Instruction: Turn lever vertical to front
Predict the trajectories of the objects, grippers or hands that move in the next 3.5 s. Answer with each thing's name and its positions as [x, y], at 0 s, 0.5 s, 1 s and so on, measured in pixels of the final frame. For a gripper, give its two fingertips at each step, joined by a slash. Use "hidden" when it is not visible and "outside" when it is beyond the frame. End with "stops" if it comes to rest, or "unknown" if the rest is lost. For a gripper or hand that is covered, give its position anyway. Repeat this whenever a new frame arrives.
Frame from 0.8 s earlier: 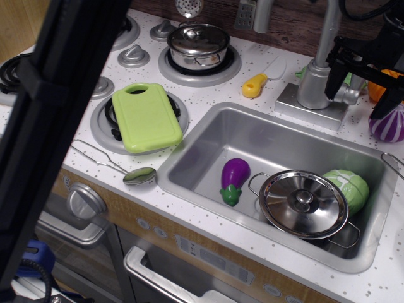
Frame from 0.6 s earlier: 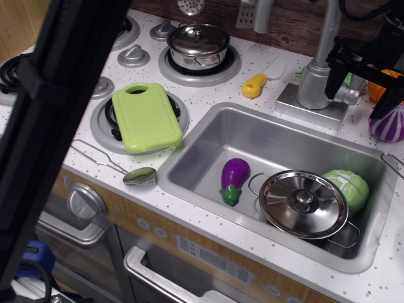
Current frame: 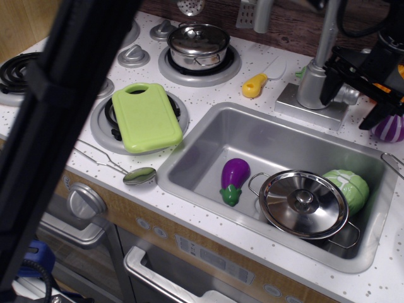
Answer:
grey faucet lever: [357, 78] [357, 78] [357, 78] [357, 78] [357, 79] [351, 90] [346, 102] [344, 107]
black robot gripper: [324, 104]/[362, 128] [331, 77]/[370, 100] [343, 69]/[383, 90] [348, 66]/[383, 84] [348, 66]/[376, 79] [341, 86]/[365, 96] [333, 105]/[357, 114] [329, 115]/[354, 123]

